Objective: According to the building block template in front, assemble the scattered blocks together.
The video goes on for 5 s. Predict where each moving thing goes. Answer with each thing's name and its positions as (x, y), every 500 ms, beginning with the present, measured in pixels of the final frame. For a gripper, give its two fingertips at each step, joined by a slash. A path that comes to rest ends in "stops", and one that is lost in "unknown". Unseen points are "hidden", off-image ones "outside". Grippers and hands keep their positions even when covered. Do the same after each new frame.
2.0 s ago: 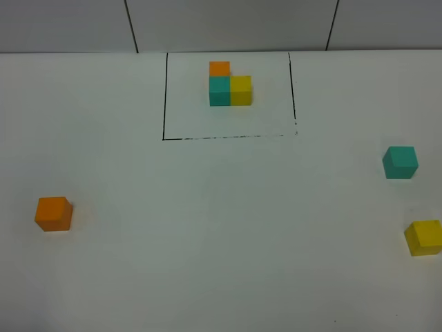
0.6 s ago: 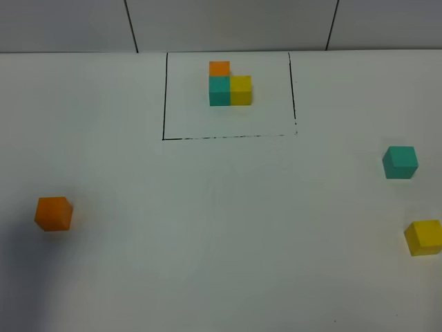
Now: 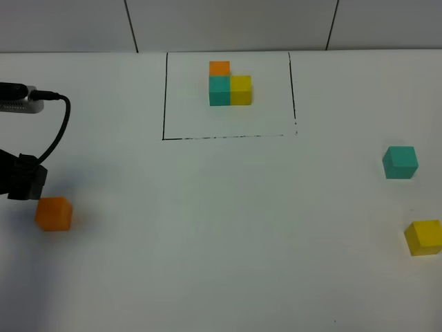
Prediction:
orange cube: (54, 214) (54, 214) (53, 214) (53, 214) (108, 171) (166, 136) (221, 137) (236, 146) (237, 150) (239, 151) (240, 152)
left gripper: (33, 198)/(0, 198) (54, 206)/(5, 206) (65, 214)/(16, 213) (68, 221)/(32, 220) (120, 182)/(96, 171) (173, 151)/(160, 129) (222, 156)/(219, 129) (235, 166)/(235, 138) (233, 169)/(235, 141) (231, 170)/(235, 142) (235, 171)/(236, 137)

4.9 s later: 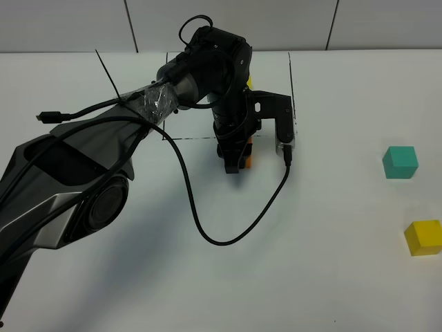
left gripper: (232, 171)/(236, 142) (239, 170)/(231, 121) (162, 125)/(146, 97) (86, 83)/(62, 76) (21, 128)/(0, 116) outside outside outside outside outside outside

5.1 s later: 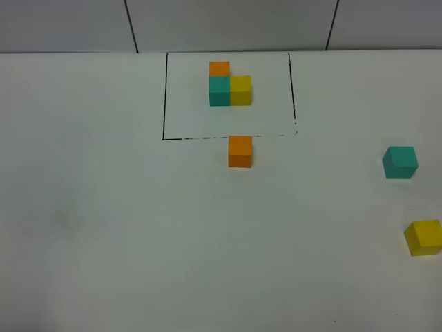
right gripper: outside outside outside outside outside outside (399, 178)/(441, 175) (385, 173)/(440, 170) (376, 174)/(437, 171) (382, 173)/(426, 172) (386, 171)/(419, 172)

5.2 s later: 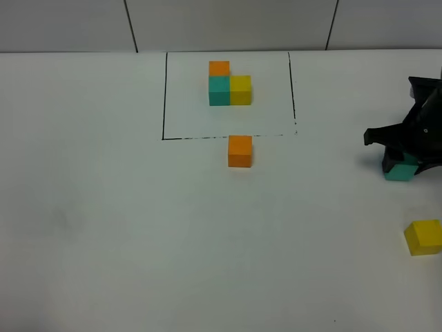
teal cube: (401, 165) (347, 170) (281, 185) (246, 188) (233, 186) (235, 187) (237, 181) (240, 175) stops
right gripper: (386, 171)/(418, 172) (331, 179)/(364, 177) (265, 194)/(297, 193) (231, 197)/(262, 197) (219, 193)/(248, 193) (220, 196)/(249, 195) (223, 190)/(251, 189) (226, 185)/(254, 184) stops

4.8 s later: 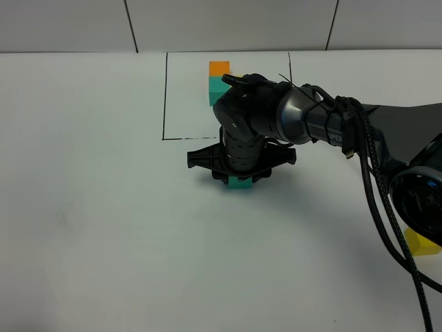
right gripper: (226, 182)/(254, 181) (226, 182)/(254, 181) (226, 182)/(254, 181) (223, 180)/(257, 179) (211, 176)/(271, 174) (298, 197)/(368, 187) (375, 232)/(433, 225) (394, 237)/(441, 232) (397, 241)/(441, 235) (396, 245)/(441, 240) (398, 251)/(441, 244)

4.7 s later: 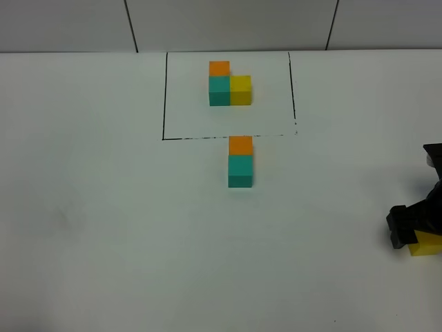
yellow cube: (425, 238) (425, 238) (424, 237) (401, 220) (353, 198) (302, 183) (275, 173) (271, 170) (271, 171) stops
right gripper: (396, 247)/(441, 241) (398, 253)/(441, 245) (404, 256)/(441, 249) (401, 248)/(418, 224) (366, 231)/(369, 192) (318, 208)/(314, 174) (293, 197)/(286, 163) (289, 197)/(283, 162) (288, 198)/(283, 163) stops

